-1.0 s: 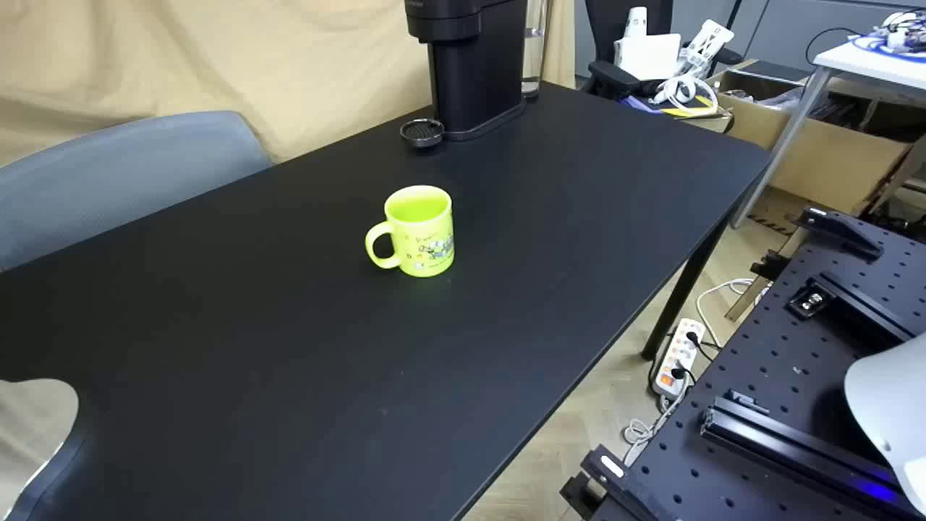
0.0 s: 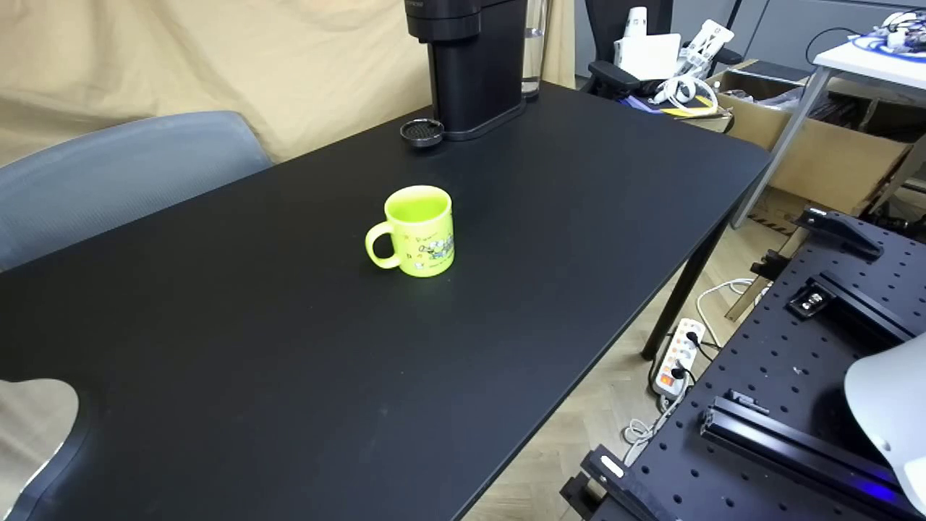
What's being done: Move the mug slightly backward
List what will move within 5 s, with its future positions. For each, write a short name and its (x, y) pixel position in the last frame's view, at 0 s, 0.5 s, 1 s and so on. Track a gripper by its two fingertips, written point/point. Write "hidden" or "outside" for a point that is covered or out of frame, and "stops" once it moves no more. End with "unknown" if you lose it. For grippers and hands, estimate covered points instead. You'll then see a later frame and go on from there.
lime green mug: (415, 232) (415, 232) (415, 232) (415, 232) (415, 232) (415, 232) (415, 232) (415, 232) (415, 232) (412, 230) (449, 199)
gripper: outside outside outside (568, 55)/(540, 76) (544, 81)/(517, 105) (515, 113)/(489, 140) (458, 159)/(434, 190) (439, 172)/(415, 203) (428, 199)/(416, 215) (426, 210)/(423, 213) (456, 177)/(454, 180)

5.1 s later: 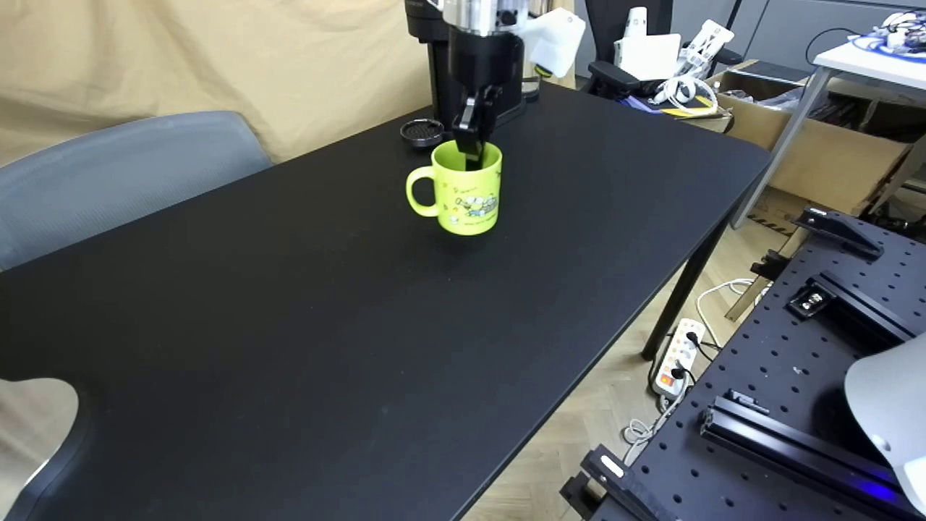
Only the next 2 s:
lime green mug: (462, 188) (527, 190) (553, 202) (561, 219) (561, 220)
gripper: (474, 166)/(472, 169) (547, 164)/(546, 167) (565, 179)/(564, 183) (571, 198)/(569, 201) (569, 185)/(560, 198)

